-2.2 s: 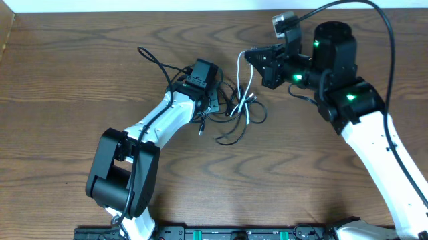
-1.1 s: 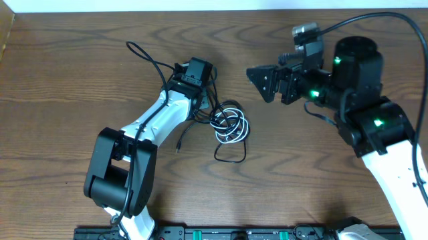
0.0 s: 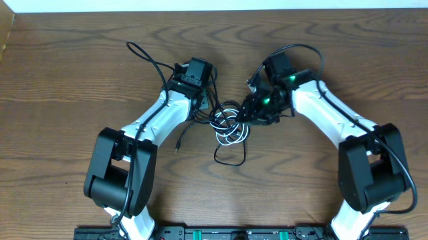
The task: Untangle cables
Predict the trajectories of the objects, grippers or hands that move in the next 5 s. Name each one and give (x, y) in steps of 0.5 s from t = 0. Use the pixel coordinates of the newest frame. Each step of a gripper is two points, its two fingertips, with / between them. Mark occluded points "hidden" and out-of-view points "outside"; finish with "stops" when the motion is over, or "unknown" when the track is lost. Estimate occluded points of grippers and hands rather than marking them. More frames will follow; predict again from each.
white cable: (231, 126) (230, 126) (230, 126) (230, 126) (229, 125) (230, 125) (230, 126) (231, 116) (240, 100) (256, 95) (265, 94)
black cable: (217, 119) (217, 119) (217, 119) (217, 119) (217, 119) (217, 119) (217, 119) (219, 115) (225, 111) (229, 113) (230, 114)
robot's left gripper: (188, 97)/(191, 97) (188, 97)/(191, 97) (188, 97)/(191, 97) (188, 97)/(191, 97) (188, 97)/(191, 97) (188, 97)/(191, 97) (188, 97)/(191, 97) (188, 97)/(191, 97) (188, 97)/(191, 97) (178, 97)/(190, 96) (203, 100)/(220, 101)
robot's right gripper: (236, 120)/(243, 122) (234, 125)/(243, 126) (237, 124)/(247, 125) (234, 129)/(234, 129) (222, 123)/(222, 123) (226, 124)/(226, 124) (214, 120)/(217, 120) (209, 106)/(209, 106) (243, 80)/(243, 80) (261, 74)/(261, 74) (279, 70)/(279, 70)

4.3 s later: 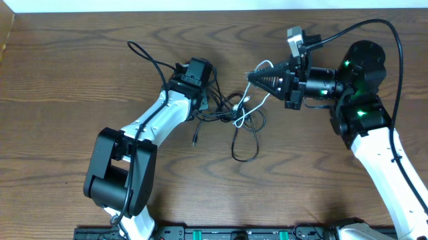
white cable: (252, 95) (262, 94) (271, 94) (274, 93) (274, 93) (267, 98) (267, 98) (267, 99) (267, 99) (267, 92) (283, 78)
black cable: (229, 113) (230, 113) (231, 114) (229, 109) (229, 106) (223, 111) (223, 110) (222, 110) (221, 109) (217, 108) (217, 108)
robot's left gripper: (185, 97)/(192, 97) (187, 98)/(206, 97) (209, 103)/(227, 103) (216, 118)/(234, 115) (218, 112)/(237, 109) (170, 97)/(198, 92) (201, 113)/(218, 107) (214, 118)/(227, 111) (220, 117)/(226, 114) (222, 111)/(223, 110) (214, 109)/(216, 108)
robot's right gripper: (251, 77)/(251, 77) (273, 72)/(273, 72) (281, 69)/(281, 69) (281, 71)/(281, 71) (281, 73)/(281, 73) (281, 73)/(281, 73) (280, 74)/(280, 74) (280, 76)/(280, 76) (280, 76)/(280, 76) (286, 52)/(286, 52) (297, 44)/(297, 44)

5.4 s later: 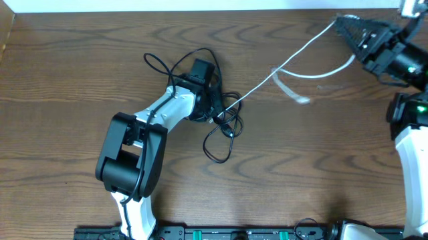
white cable: (298, 65) (302, 67) (302, 57) (305, 53) (307, 46) (287, 45) (280, 51) (294, 65) (304, 79) (310, 90) (307, 102)
robot's left gripper: (215, 109)/(216, 109) (217, 103)/(219, 103) (208, 104)/(209, 104) (207, 107)/(208, 107) (207, 107)/(208, 107) (221, 110)/(222, 110) (223, 110)/(225, 110) (219, 109)/(220, 109) stops
robot's right gripper: (338, 23)/(338, 23) (337, 28)/(337, 28) (347, 13)/(347, 13) outside outside (307, 1)/(307, 1) outside (304, 22)/(304, 22) (322, 57)/(322, 57) (313, 71)/(313, 71) (306, 77)/(316, 79)

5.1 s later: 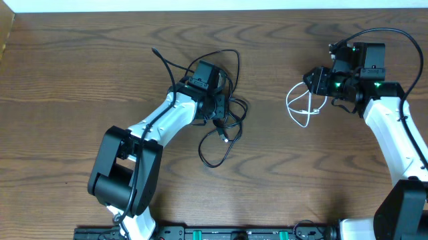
white cable: (306, 105) (318, 116) (324, 122) (324, 122) (324, 122) (324, 122) (324, 122) (323, 123) (326, 117) (330, 111) (334, 104)
robot's right gripper: (305, 77)/(317, 79) (300, 86)/(320, 89) (300, 90)/(321, 92) (295, 103)/(319, 103) (318, 99)/(351, 108) (348, 112)/(379, 128) (344, 125)/(352, 131) (339, 125)/(345, 130) (331, 126)/(338, 130) (336, 123)/(336, 123) (358, 103)/(358, 103)

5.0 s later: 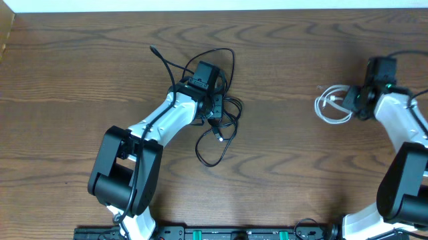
white cable: (334, 104) (383, 104) (422, 103) (419, 96) (398, 79) (407, 97) (407, 92) (404, 91) (405, 96) (406, 101) (406, 102)
robot's right gripper: (358, 103)/(358, 103) (406, 95)/(406, 95) outside outside (420, 77)/(420, 77) outside outside outside (424, 79)/outside (410, 77)/(420, 87) (348, 68)/(362, 76)

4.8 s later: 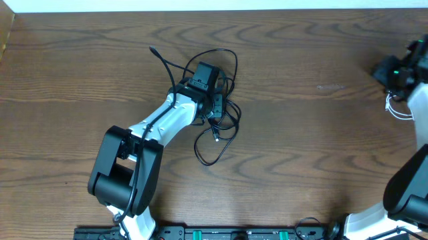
black cable: (218, 107) (217, 106) (217, 106) (216, 106) (215, 106) (214, 107) (214, 108) (214, 109) (215, 109) (215, 109) (209, 105)
robot's left gripper: (214, 106)/(215, 106) (206, 94)/(221, 95) (174, 100)/(188, 97) (156, 99)/(170, 93) (155, 99)/(169, 92) (155, 98)/(169, 92) (155, 98)/(169, 92) (155, 98)/(169, 92) (159, 97)/(173, 91) (164, 97)/(177, 92) (176, 97)/(189, 93)
robot's right gripper: (374, 66)/(387, 76) (310, 75)/(327, 82) (245, 86)/(263, 85) (208, 101)/(223, 96) (203, 119)/(203, 119) (193, 109)/(206, 105) (221, 118)/(236, 117) (205, 100)/(211, 100) (229, 114)/(241, 117) (225, 124)/(237, 127) (211, 114)/(211, 114)

